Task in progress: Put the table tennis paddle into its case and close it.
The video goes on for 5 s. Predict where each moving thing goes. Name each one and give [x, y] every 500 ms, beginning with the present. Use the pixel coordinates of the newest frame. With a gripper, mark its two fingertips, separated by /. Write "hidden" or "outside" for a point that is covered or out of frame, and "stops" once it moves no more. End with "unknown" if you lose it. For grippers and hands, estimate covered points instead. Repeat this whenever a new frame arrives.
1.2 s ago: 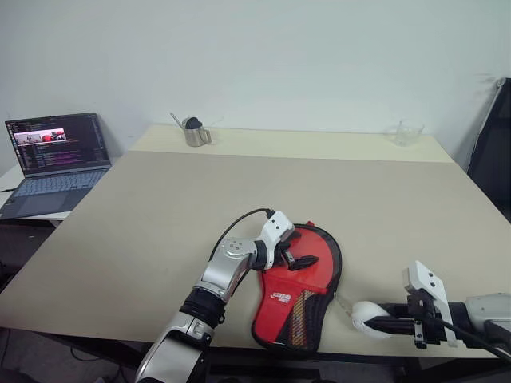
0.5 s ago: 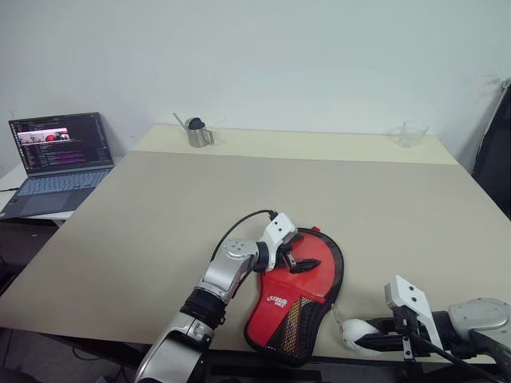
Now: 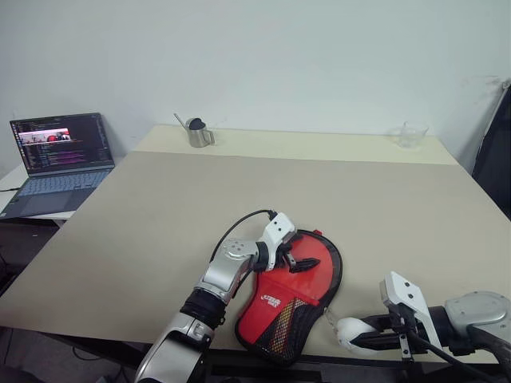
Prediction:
red and black paddle case: [291, 294] [289, 293] [283, 291] [283, 291] [286, 285] [293, 265] stops
red table tennis paddle: [298, 278] [295, 277] [289, 274] [290, 274] [289, 268] [292, 249] stops
white plush zipper charm: [356, 336] [351, 334] [344, 333] [345, 333] [342, 329] [339, 320] [341, 317] [342, 316] [339, 314] [340, 314] [342, 320]
left gripper: [321, 261]/[303, 237] [316, 256]/[299, 232] [292, 240]/[280, 215] [262, 248]/[256, 219] [267, 245]/[259, 218] [270, 244]/[261, 217] [280, 244]/[270, 217] [301, 240]/[289, 214] [315, 252]/[302, 227] stops
right gripper: [350, 342]/[353, 322] [350, 328]/[356, 293] [340, 247]/[359, 233] [320, 256]/[336, 251] [322, 253]/[325, 247] [322, 239]/[320, 223] [325, 241]/[323, 223] [344, 243]/[352, 223] [347, 294]/[354, 266] [334, 322]/[340, 292] [329, 330]/[335, 306]

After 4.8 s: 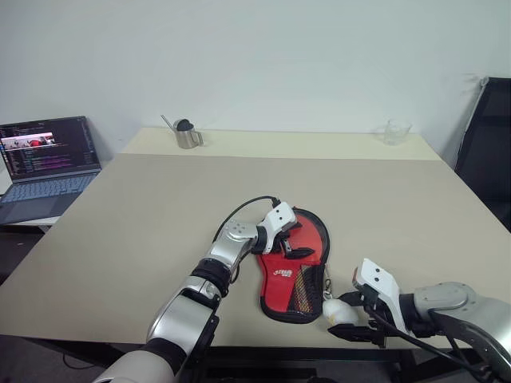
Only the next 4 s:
white plush zipper charm: [340, 315] [344, 327] [344, 353] [344, 373] [349, 375] [339, 373] [326, 371] [328, 368] [330, 367]
left gripper: [315, 251]/[303, 226] [319, 252]/[306, 226] [321, 253]/[308, 227] [323, 253]/[309, 227] [323, 253]/[310, 227] [323, 251]/[309, 225] [299, 238]/[289, 210] [233, 234]/[225, 204] [189, 238]/[183, 207]
right gripper: [327, 330]/[333, 301] [333, 332]/[338, 314] [336, 357]/[340, 341] [340, 379]/[344, 362] [345, 381]/[348, 363] [358, 370]/[360, 339] [381, 308]/[385, 274] [401, 261]/[406, 233] [414, 247]/[419, 220]

